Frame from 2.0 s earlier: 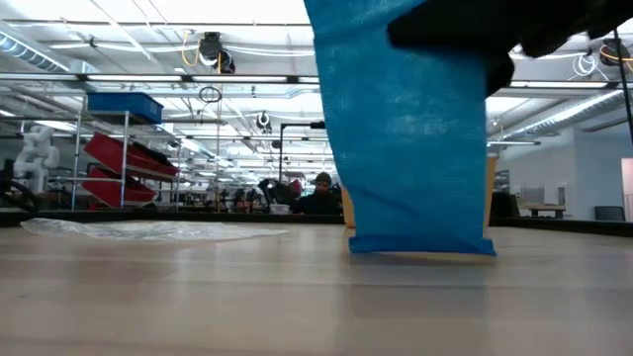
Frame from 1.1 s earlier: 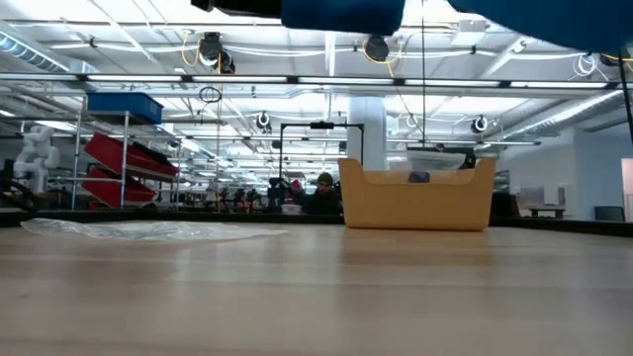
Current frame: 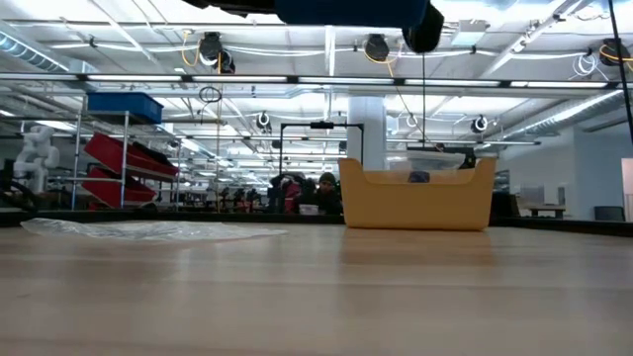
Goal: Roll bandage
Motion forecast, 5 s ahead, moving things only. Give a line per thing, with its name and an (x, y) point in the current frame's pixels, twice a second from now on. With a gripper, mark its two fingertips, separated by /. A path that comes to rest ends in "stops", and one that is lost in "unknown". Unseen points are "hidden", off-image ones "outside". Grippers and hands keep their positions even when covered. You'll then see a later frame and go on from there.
blue bandage roll: (351, 5) (354, 16) (353, 18) (353, 31) (357, 56) (361, 81) (370, 83) hidden hidden hidden hidden
robot's left gripper: (308, 3)/(307, 3) outside outside outside outside outside outside outside outside stops
robot's right gripper: outside outside/(353, 19) (366, 10)/(368, 38) outside/(458, 19) (432, 68)/(427, 83) (388, 71)/(381, 87) (364, 120)/(364, 120) outside outside outside outside

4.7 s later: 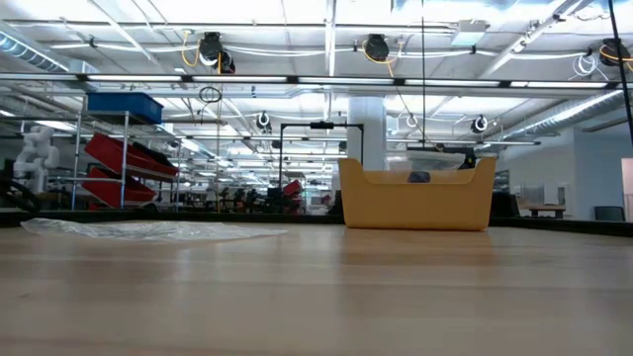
blue bandage roll: hidden hidden hidden hidden hidden (378, 24) hidden (321, 10) hidden hidden hidden
robot's right gripper: outside outside outside outside outside (399, 29)/(395, 71) (448, 110)/(442, 131) outside/(417, 6) outside outside outside

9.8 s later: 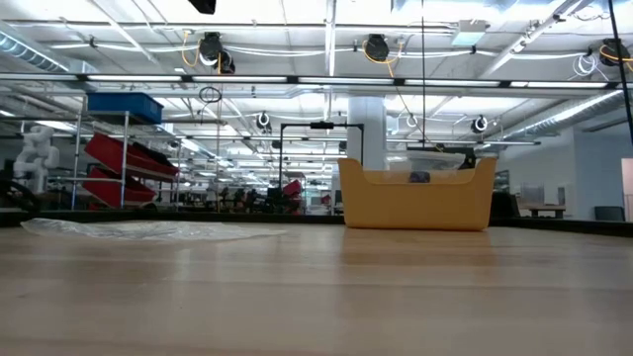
blue bandage roll: hidden hidden (345, 76) (371, 167) (384, 198) (392, 208) (401, 219) (489, 246) (472, 245) stops
robot's left gripper: outside outside (268, 51)/(268, 44) (241, 52)/(240, 41) outside (206, 10)/outside (205, 12)/outside (206, 17)/outside (201, 34)/(197, 25) (184, 69)/(183, 67) (181, 75)/(182, 71)
robot's right gripper: outside outside (371, 18)/(371, 18) (424, 154)/(424, 154) (416, 197)/(412, 204) (444, 139)/(431, 182) (502, 110)/(471, 171) (411, 112)/(403, 147) (290, 135)/(300, 151) (236, 205)/(257, 205) (254, 242)/(268, 241)

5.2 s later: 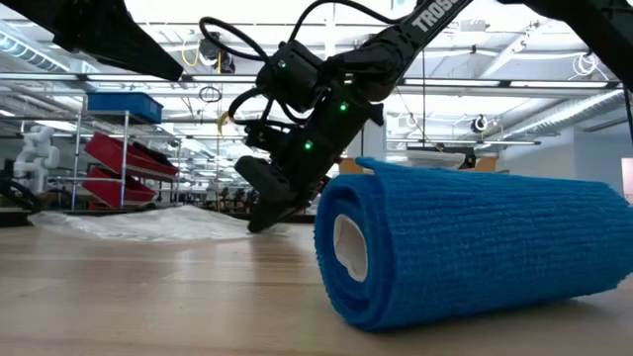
clear plastic zip bag: (158, 224) (220, 213) (251, 177) (273, 166) (262, 158) (267, 160) (265, 143) (241, 129) (265, 153) (296, 165) (302, 170)
robot's left gripper: (181, 75)/(182, 71) (180, 76)/(182, 70) (205, 34)/(207, 13) (232, 39)/(235, 24) (254, 51)/(253, 37) (252, 78)/(253, 76) (239, 62)/(239, 62) (215, 20)/(215, 20) (235, 70)/(235, 70) (287, 94)/(287, 94) (299, 112)/(299, 112)
robot's right gripper: (260, 245)/(261, 244) (301, 173)/(301, 173) (337, 83)/(337, 83) (333, 77)/(333, 77) (327, 67)/(327, 67) (327, 67)/(327, 67) (292, 81)/(292, 81) (258, 133)/(258, 133) (298, 92)/(302, 89) (619, 19)/(476, 87) (588, 211)/(457, 200)

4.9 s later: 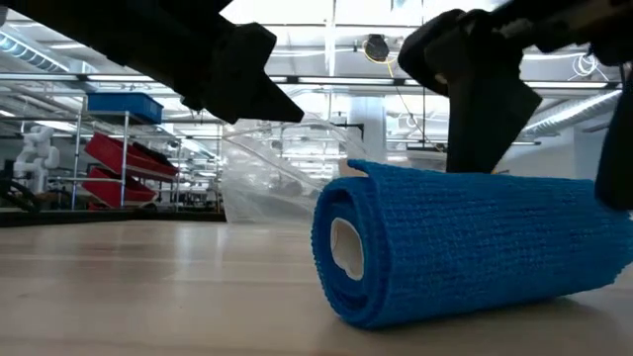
blue bandage roll: (471, 243) (471, 248) (451, 170) (416, 105) (401, 149) (366, 168) (368, 199) (375, 211) (348, 215) (346, 216) (354, 218)
clear plastic zip bag: (302, 170) (304, 172) (313, 181) (317, 187) (311, 170) (298, 160) (289, 177) (307, 181) (304, 184) (311, 182) (320, 184)
robot's left gripper: (299, 112)/(299, 112) (301, 114)/(301, 114) (301, 114)/(301, 114) (315, 136)/(315, 136) (333, 104)/(333, 104) (340, 105)/(340, 105) (336, 113)/(336, 113) (332, 120)/(332, 120) stops
robot's right gripper: (601, 193)/(463, 190) (555, 296)/(450, 262) (527, 260)/(476, 251) (430, 136)/(424, 137) (418, 184)/(419, 181) (379, 181)/(385, 182) (405, 151)/(412, 155) (513, 192)/(505, 196) (376, 189)/(379, 192) (382, 174)/(382, 174) (467, 149)/(465, 146)

